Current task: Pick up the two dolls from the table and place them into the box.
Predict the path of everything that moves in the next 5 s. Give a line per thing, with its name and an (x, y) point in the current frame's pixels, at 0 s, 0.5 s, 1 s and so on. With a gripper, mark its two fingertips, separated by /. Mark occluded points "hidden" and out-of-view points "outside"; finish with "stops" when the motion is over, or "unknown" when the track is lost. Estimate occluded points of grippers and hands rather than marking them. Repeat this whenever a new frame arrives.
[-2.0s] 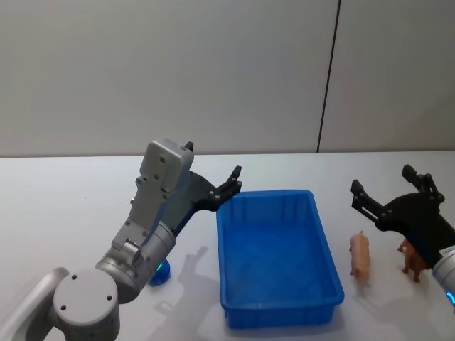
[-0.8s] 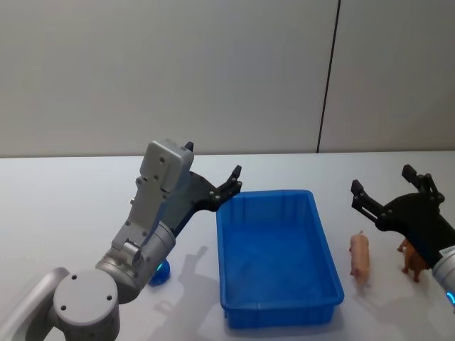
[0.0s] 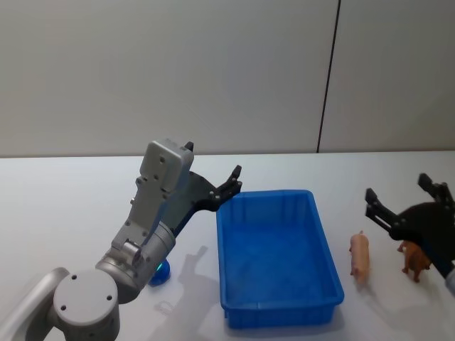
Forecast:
brown toy lion: (415, 256) (415, 256) (415, 256) (415, 256) (415, 256) (415, 256) (419, 251) (419, 238) (407, 198) (370, 171) (319, 182)
robot's right gripper: (370, 196)/(420, 181) (406, 221)/outside (415, 248)/outside (411, 259)/outside (408, 262)/outside (404, 259)/(446, 251) (412, 256)/(434, 252) (410, 241)/(430, 237) (400, 197)/(420, 191) (362, 172)/(381, 165) (310, 185)/(327, 177)

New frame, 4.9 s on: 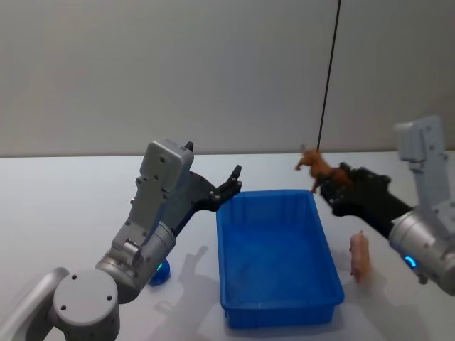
brown toy lion: (327, 172) (285, 222) (294, 275) (290, 276) stops
robot's right gripper: (320, 179)/(338, 172) (281, 208)/(301, 198) (262, 224)/(297, 204) (273, 200)/(312, 181) (321, 185)/(364, 171) (349, 210)/(392, 202) (355, 232)/(398, 226) (354, 247)/(398, 242) (349, 252)/(391, 247) (339, 251)/(380, 248) (338, 251)/(372, 248)

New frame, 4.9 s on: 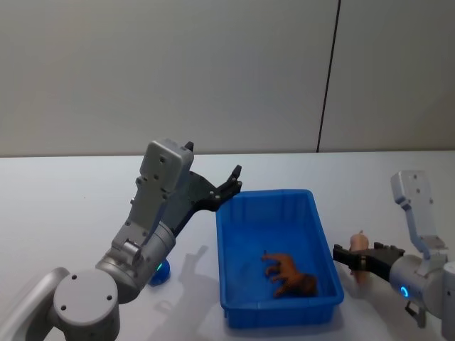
brown toy lion: (290, 276) (290, 276) (290, 276) (290, 276) (290, 276) (287, 281) (283, 286) stops
pink toy pig: (360, 258) (357, 256) (358, 247) (358, 212) (331, 183) (309, 207) (287, 231) (284, 237) stops
robot's right gripper: (337, 251)/(374, 248) (345, 250)/(364, 248) (349, 241)/(363, 240) (349, 207)/(364, 205) (323, 180)/(337, 175) (282, 192)/(300, 184) (253, 210)/(285, 195) (268, 194)/(303, 177) (310, 173)/(351, 157) (361, 162)/(407, 151) (407, 158)/outside

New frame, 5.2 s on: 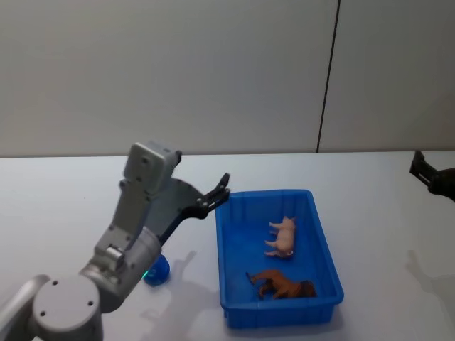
blue rounded toy: (156, 270) (156, 270) (156, 270) (156, 270) (156, 270) (156, 270) (153, 268) (151, 252) (159, 223) (185, 199) (230, 207)
robot's left gripper: (178, 153)/(224, 175) (155, 193)/(200, 212) (143, 240)/(186, 258) (140, 253)/(181, 269) (139, 253)/(177, 269) (135, 258)/(171, 272) (140, 261)/(163, 270) (138, 250)/(158, 257) (145, 212)/(162, 218) (180, 194)/(191, 200) (230, 203)/(237, 209)
robot's right gripper: (418, 158)/outside (430, 158)/outside (433, 159)/outside stops

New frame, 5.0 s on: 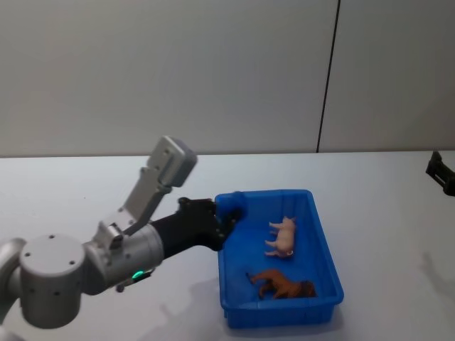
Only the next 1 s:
blue rounded toy: (230, 207) (274, 223) (262, 252)
robot's left gripper: (230, 203)/(237, 209) (274, 210)/(284, 221) (279, 203)/(302, 231)

